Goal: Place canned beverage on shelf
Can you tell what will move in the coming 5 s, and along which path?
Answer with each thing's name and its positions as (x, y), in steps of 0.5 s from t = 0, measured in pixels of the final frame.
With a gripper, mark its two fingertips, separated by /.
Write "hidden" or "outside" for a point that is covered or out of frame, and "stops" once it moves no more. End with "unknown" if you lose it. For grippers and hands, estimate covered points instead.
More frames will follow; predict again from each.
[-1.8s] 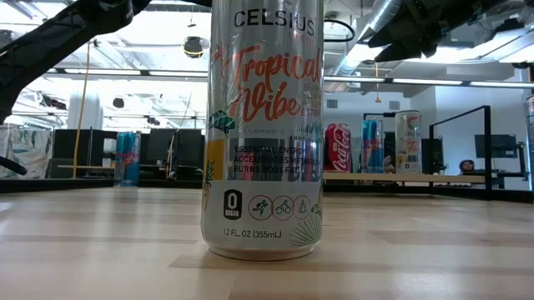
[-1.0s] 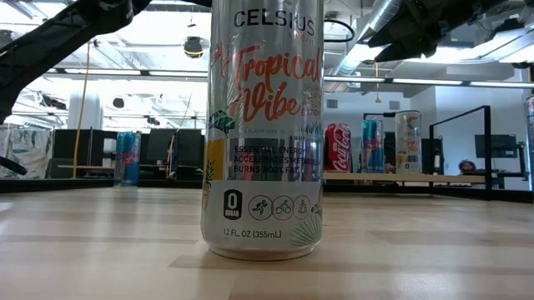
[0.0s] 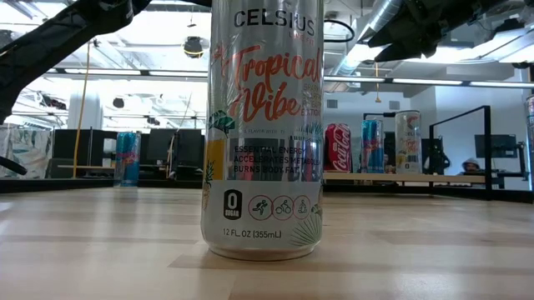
robot's left gripper: (294, 116)/(301, 114) (294, 116)/(300, 114) (294, 115)/(301, 114) (297, 114)/(304, 112) (299, 100)/(306, 97) (263, 52)/(267, 40) (219, 40)/(221, 25) (175, 35)/(180, 17) (159, 82)/(164, 68) (156, 104)/(161, 92) (149, 128)/(155, 118)
robot's right gripper: (369, 45)/(375, 59) (369, 45)/(375, 59) (369, 45)/(375, 59) (369, 45)/(375, 59) (362, 49)/(369, 62) (345, 59)/(355, 70) (324, 74)/(338, 83) (314, 72)/(329, 83) (300, 89)/(317, 98) (295, 94)/(313, 101) (295, 94)/(311, 102)

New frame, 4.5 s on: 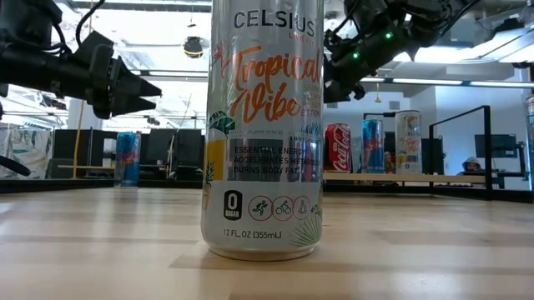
robot's left gripper: (156, 104)/(161, 92) (149, 128)/(155, 118) (146, 135)/(150, 128) stops
robot's right gripper: (295, 94)/(313, 101) (295, 94)/(311, 102) (293, 91)/(308, 98) (293, 94)/(306, 101) (285, 108)/(301, 114) (282, 111)/(298, 118) (296, 110)/(312, 113) (293, 97)/(309, 102) (287, 96)/(306, 102) (285, 96)/(305, 102) (282, 105)/(302, 109)

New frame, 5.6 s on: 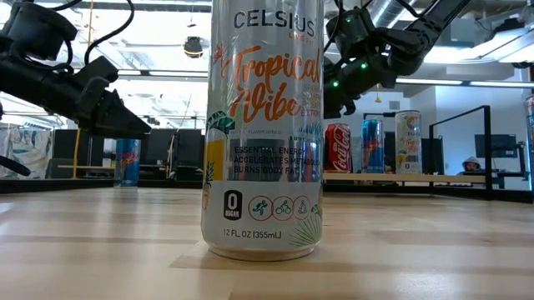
robot's right gripper: (285, 116)/(306, 117) (285, 121)/(303, 123) (295, 122)/(311, 123) (297, 118)/(312, 120) (297, 118)/(309, 119) (299, 101)/(312, 104) (315, 92)/(318, 100) (324, 139)/(324, 139) (320, 142)/(320, 142) (316, 139)/(316, 139) (315, 134)/(315, 134)

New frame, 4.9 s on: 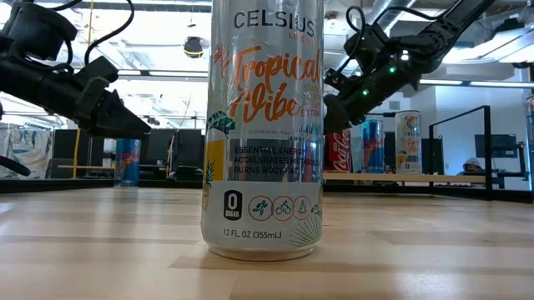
robot's right gripper: (315, 133)/(315, 133) (323, 137)/(323, 137) (390, 45)/(390, 45) outside outside outside outside outside stops

